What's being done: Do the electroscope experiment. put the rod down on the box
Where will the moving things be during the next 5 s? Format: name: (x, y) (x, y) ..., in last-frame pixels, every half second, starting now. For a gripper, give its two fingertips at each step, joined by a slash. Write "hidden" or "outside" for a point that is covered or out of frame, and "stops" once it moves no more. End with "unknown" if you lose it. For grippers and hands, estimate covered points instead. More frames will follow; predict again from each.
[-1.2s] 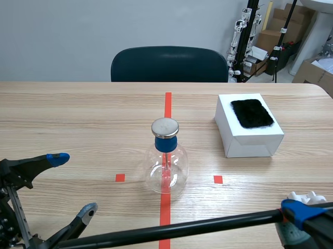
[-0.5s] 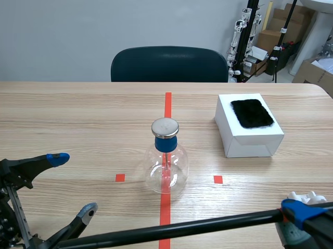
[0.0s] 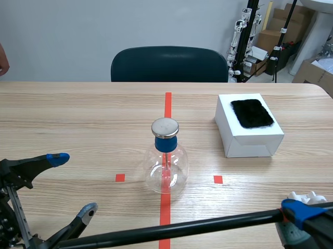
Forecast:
black rod with red band: (216, 224) (238, 201) (260, 178) (275, 160) (263, 167) (268, 177) (270, 191) (266, 205) (256, 214) (251, 226) (252, 227)
robot's right gripper: (281, 215)/(285, 207) (306, 193)/(311, 185) (318, 151)/(320, 143) (317, 158)/(316, 150) (292, 174)/(291, 167) (300, 187)/(299, 180) (303, 196)/(301, 189) (298, 219)/(296, 212) (286, 222)/(284, 215) (278, 232)/(275, 225) (277, 229)/(275, 223)

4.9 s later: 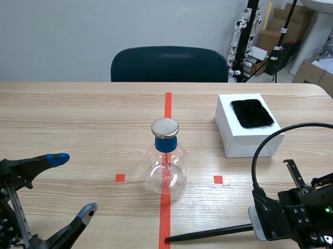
robot's right gripper: (278, 229)/(276, 222) (280, 232)/(277, 225) (286, 248)/(274, 211) outside/(270, 202) outside/(265, 199) (267, 228)/(261, 172) stops

